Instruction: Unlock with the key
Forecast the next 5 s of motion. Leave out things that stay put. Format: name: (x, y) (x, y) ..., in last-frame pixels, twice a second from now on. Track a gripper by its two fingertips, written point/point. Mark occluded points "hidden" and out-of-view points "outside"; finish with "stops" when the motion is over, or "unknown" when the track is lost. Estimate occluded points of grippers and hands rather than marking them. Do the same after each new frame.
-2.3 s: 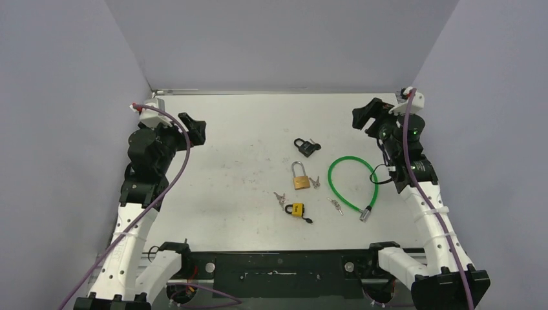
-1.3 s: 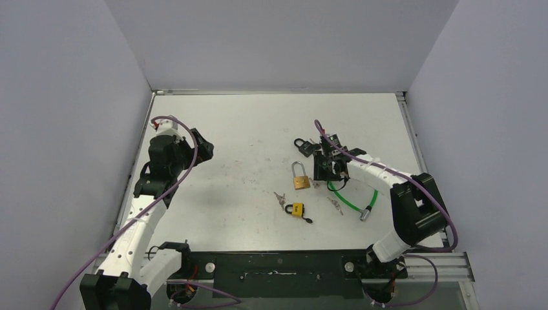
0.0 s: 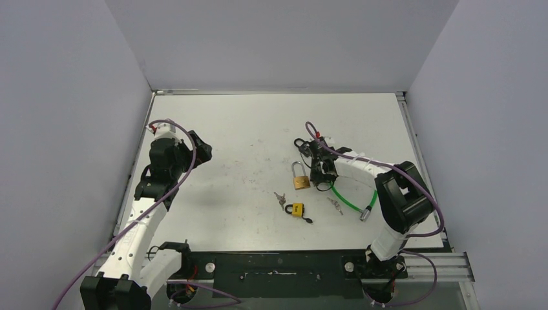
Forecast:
robot's left gripper: (189, 156)/(210, 146) (202, 155)/(221, 148) (250, 164)/(263, 157) (267, 168)/(272, 165) (271, 167)/(272, 166) (272, 169)/(272, 169) (272, 159)/(272, 159) (274, 155)/(274, 155) (274, 152)/(274, 152) (268, 148)/(271, 150) (263, 147)/(272, 151)
robot's right gripper: (314, 180)/(317, 181) (307, 170)/(310, 170) (278, 172)/(281, 171) (269, 175)/(271, 173) (267, 174)/(269, 172) (267, 177)/(271, 174) (276, 160)/(286, 151) (275, 161)/(275, 160) stops

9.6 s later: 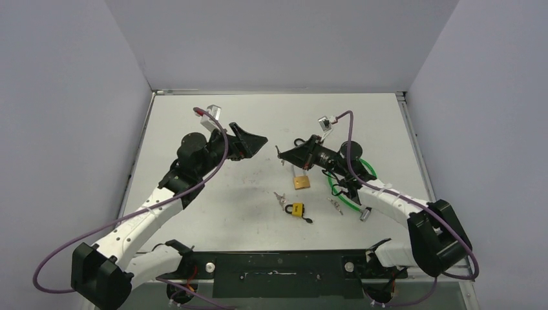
brass padlock: (300, 176) (300, 176) (300, 176) (298, 176) (274, 176) (264, 175) (256, 174) stops
silver keys on a ring: (280, 156) (322, 169) (329, 187) (330, 192) (330, 193) (319, 189) (307, 186) (286, 181) (272, 190) (263, 188) (262, 189)
robot's left gripper: (254, 139)/(267, 138) (283, 162)/(300, 161) (290, 179)/(313, 180) (292, 179)/(308, 181) (271, 179)/(283, 181) (247, 181)/(263, 181) (250, 180)/(260, 180) (250, 170)/(260, 167) (250, 173)/(260, 168) (254, 178)/(262, 172) (255, 177)/(263, 171)
robot's right gripper: (281, 155)/(281, 155) (320, 167)/(320, 167) (327, 185)/(327, 185) (329, 188)/(329, 188) (330, 188)/(330, 188) (323, 187)/(323, 187) (314, 186)/(314, 186) (286, 183)/(286, 183) (269, 189)/(269, 189) (262, 187)/(262, 187) (262, 190)/(262, 190)

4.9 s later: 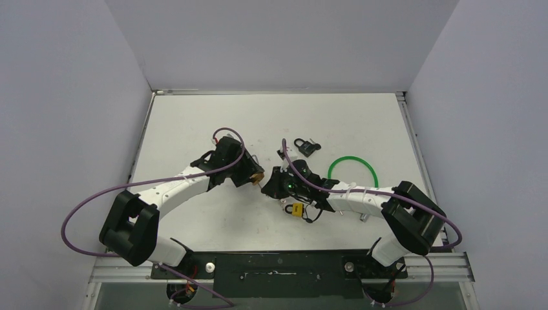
brass padlock: (255, 171) (255, 171) (255, 171) (255, 172) (254, 172) (252, 171) (253, 169) (254, 167) (256, 165) (262, 164) (264, 161)
robot's left gripper: (255, 177)/(263, 171) (255, 177)/(263, 171) (255, 178)/(263, 171) (255, 179)/(263, 172) (253, 178)/(260, 170) (254, 178)/(261, 170) (255, 173)/(261, 165) (257, 168)/(262, 160) (253, 171)/(261, 166) (258, 169)/(266, 171) (260, 167)/(267, 170)
robot's right gripper: (262, 191)/(262, 191) (261, 188)/(261, 188) (263, 187)/(264, 187) (263, 187)/(263, 187) (260, 184)/(260, 184) (259, 180)/(259, 180) (260, 176)/(260, 176) (261, 172)/(262, 173) (267, 166)/(276, 170) (259, 150)/(270, 152) (260, 150)/(260, 150)

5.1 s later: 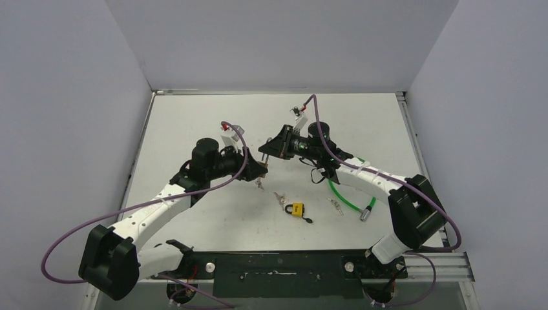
brass padlock: (264, 161) (271, 164) (267, 174) (264, 173) (260, 172) (257, 170) (261, 169) (260, 167) (257, 164) (252, 160) (248, 155)
silver keys on a ring: (259, 182) (266, 185) (264, 191) (265, 191) (262, 189) (259, 187) (257, 185) (256, 185) (255, 182) (253, 178) (251, 174)
robot's left gripper: (260, 166)/(267, 169) (253, 157)/(269, 161) (246, 157)/(264, 156) (243, 163)/(261, 159) (241, 162)/(259, 157) (239, 164)/(258, 158) (239, 165)/(257, 159) (234, 166)/(253, 159) (231, 166)/(251, 160) stops
robot's right gripper: (260, 149)/(260, 149) (263, 152)/(263, 152) (260, 160)/(260, 160) (255, 161)/(255, 161) (247, 157)/(247, 157) (245, 158)/(245, 158) (247, 156)/(253, 158) (262, 155)/(273, 154) (258, 179)/(266, 178) (249, 163)/(255, 163) (263, 143)/(274, 143)

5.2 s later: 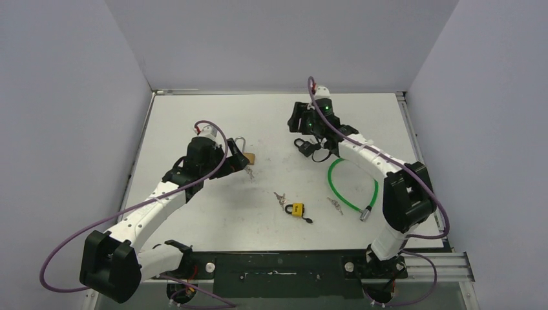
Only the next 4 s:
black-headed keys: (315, 145) hidden hidden hidden hidden (281, 152) (271, 160) stops
robot's left gripper: (229, 167)/(249, 161) (233, 167)/(252, 161) (233, 168)/(252, 161) (234, 168)/(252, 162) (239, 168)/(256, 161) (256, 161)/(269, 153) (265, 161)/(272, 154) (269, 157)/(269, 157) (269, 156)/(269, 156)
robot's right gripper: (289, 122)/(302, 123) (317, 146)/(326, 148) (310, 146)/(322, 146) (313, 146)/(317, 146) (314, 151)/(318, 151) (279, 155)/(283, 153) (268, 162)/(271, 160) (266, 167)/(271, 162) (276, 160)/(284, 155)

